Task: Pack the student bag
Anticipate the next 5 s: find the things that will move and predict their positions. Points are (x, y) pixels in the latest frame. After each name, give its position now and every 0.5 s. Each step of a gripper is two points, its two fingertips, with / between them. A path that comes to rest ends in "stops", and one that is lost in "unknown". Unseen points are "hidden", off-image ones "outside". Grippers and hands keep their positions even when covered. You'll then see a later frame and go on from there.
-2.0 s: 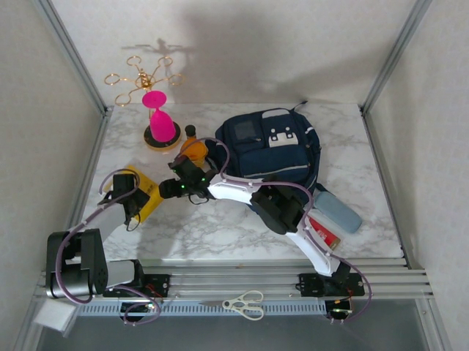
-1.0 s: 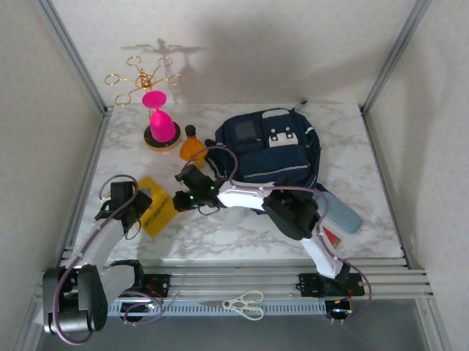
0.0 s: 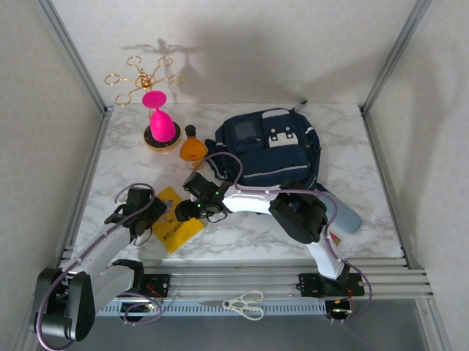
yellow book: (171, 219) (171, 221) (171, 221) (177, 215) (204, 185) (232, 156) (246, 151) (262, 143) (307, 139) (343, 147) (351, 151)
robot's left gripper: (144, 222)/(158, 206) (146, 223)/(158, 211) (146, 223)/(158, 211) (150, 208)/(166, 192) (162, 183)/(177, 167) (218, 178)/(228, 169) (241, 164)/(242, 163) (257, 159)/(258, 158) (255, 155)/(267, 155) (280, 187)/(288, 195) (296, 190)/(300, 195)
robot's right gripper: (180, 217)/(195, 214) (181, 218)/(189, 216) (183, 216)/(185, 215) (186, 211)/(187, 211) (219, 185)/(220, 185) (249, 159)/(249, 159) (262, 158)/(266, 162) (271, 159)/(274, 165) (307, 151)/(308, 153) (344, 158)/(345, 161) (349, 160)/(350, 163)

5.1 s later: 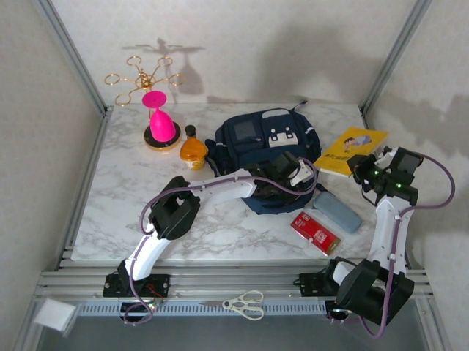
yellow book: (351, 151) (342, 161) (310, 169) (283, 161) (280, 159) (274, 154) hidden hidden hidden hidden hidden
navy blue backpack: (269, 158) (270, 157) (270, 157) (270, 157) (270, 157) (270, 157) (270, 157) (273, 156) (274, 156) (275, 153) (280, 143)
robot's left gripper: (297, 190)/(299, 192) (301, 174)/(302, 174) (308, 143)/(308, 143) (304, 141)/(304, 141) (301, 139)/(301, 139) (302, 141)/(303, 141) (305, 139)/(305, 139) (315, 148)/(321, 149) (249, 127)/(263, 127) (219, 155)/(232, 152) (226, 160)/(238, 155)
robot's right gripper: (348, 161)/(349, 164) (350, 170)/(352, 172) (308, 180)/(309, 182) (285, 165)/(287, 169) (296, 168)/(306, 176) (290, 179)/(294, 182) (301, 163)/(305, 166) (327, 160)/(332, 165) (277, 171)/(287, 175) (264, 191)/(274, 195) (260, 188)/(271, 190)

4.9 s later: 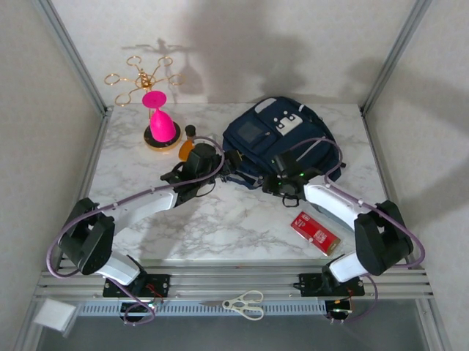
robot's left gripper: (225, 160)/(237, 155) (228, 162)/(239, 157) (232, 164)/(243, 159) (232, 164)/(244, 159) (231, 167)/(242, 162) (234, 165)/(244, 160) (235, 168)/(246, 163) (235, 169)/(246, 163) (250, 172)/(258, 164) (262, 172)/(266, 167) (265, 168)/(265, 168)
robot's right gripper: (268, 187)/(280, 190) (255, 184)/(262, 186) (270, 174)/(277, 177) (265, 179)/(271, 182) (268, 179)/(274, 181) (272, 180)/(274, 180) (271, 176)/(275, 178) (273, 177)/(273, 177) (270, 179)/(270, 179) (270, 181)/(271, 181) (278, 181)/(278, 181)

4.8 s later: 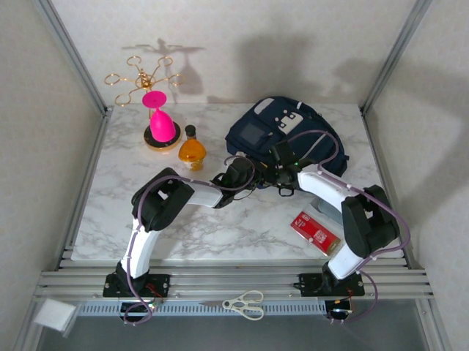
navy blue backpack: (286, 142) (281, 143) (277, 143) (276, 144) (274, 145) (269, 146) (265, 147) (263, 149) (260, 151) (258, 151) (256, 150)
robot's left gripper: (265, 168)/(265, 168) (255, 163)/(255, 163) (258, 171)/(264, 162) (275, 182)/(279, 174) (271, 178)/(271, 178) (241, 166)/(244, 164) (262, 187)/(269, 176) (267, 184)/(269, 180) (251, 183)/(252, 183) (220, 178)/(227, 172) (250, 189)/(255, 179)
robot's right gripper: (273, 180)/(273, 180) (287, 186)/(288, 186) (284, 190)/(284, 190) (283, 191)/(283, 191) (289, 190)/(290, 190) (294, 188)/(294, 188) (287, 191)/(287, 191) (286, 190)/(286, 190) (295, 189)/(295, 189) (283, 191)/(284, 191) (282, 190)/(282, 190)

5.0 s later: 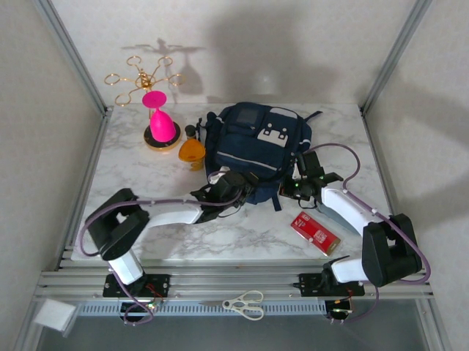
navy blue backpack: (256, 150) (257, 150) (250, 152) (249, 152) (248, 152) (246, 152) (244, 154) stops
orange plastic goblet: (192, 154) (192, 154) (187, 151) (184, 150) (183, 149) (183, 149) (180, 148) stops
robot's left gripper: (249, 189)/(255, 179) (258, 186)/(258, 186) (233, 190)/(233, 190) (220, 193)/(227, 188) (242, 180)/(251, 176) (256, 175)/(265, 171) (265, 174)/(276, 169) (270, 163)/(280, 156) (270, 176)/(278, 171) (270, 172)/(277, 166) (270, 170)/(272, 168)
robot's right gripper: (282, 190)/(282, 190) (289, 189)/(289, 189) (293, 179)/(293, 179) (297, 167)/(307, 171) (285, 154)/(292, 158) (286, 152)/(286, 153) (282, 150)/(282, 150) (281, 153)/(281, 153) stops

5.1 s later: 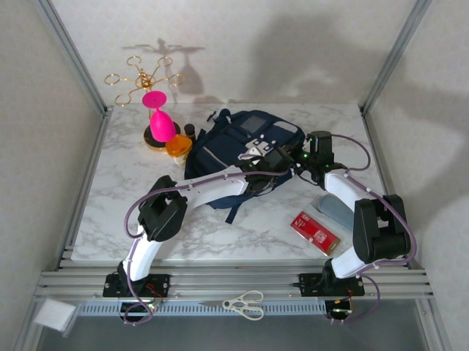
navy blue backpack: (243, 156) (249, 155) (249, 156) (243, 159) (240, 161) (240, 161) (241, 160) (245, 158) (249, 156) (251, 155) (253, 155)
robot's left gripper: (271, 169)/(272, 169) (262, 175)/(262, 175) (263, 180)/(269, 176) (265, 181)/(278, 175) (259, 180)/(271, 176) (257, 183)/(265, 181) (256, 183)/(263, 181) (258, 180)/(258, 180) (250, 186)/(250, 186) (257, 190)/(257, 190) (260, 191)/(260, 191)
robot's right gripper: (279, 153)/(279, 153) (282, 151)/(282, 152) (289, 145)/(289, 145) (279, 153)/(279, 153) (277, 160)/(277, 160) (276, 161)/(276, 161) (276, 161)/(276, 161) (276, 160)/(276, 161) (287, 149)/(287, 150) (281, 146)/(288, 158) (266, 174)/(272, 183)

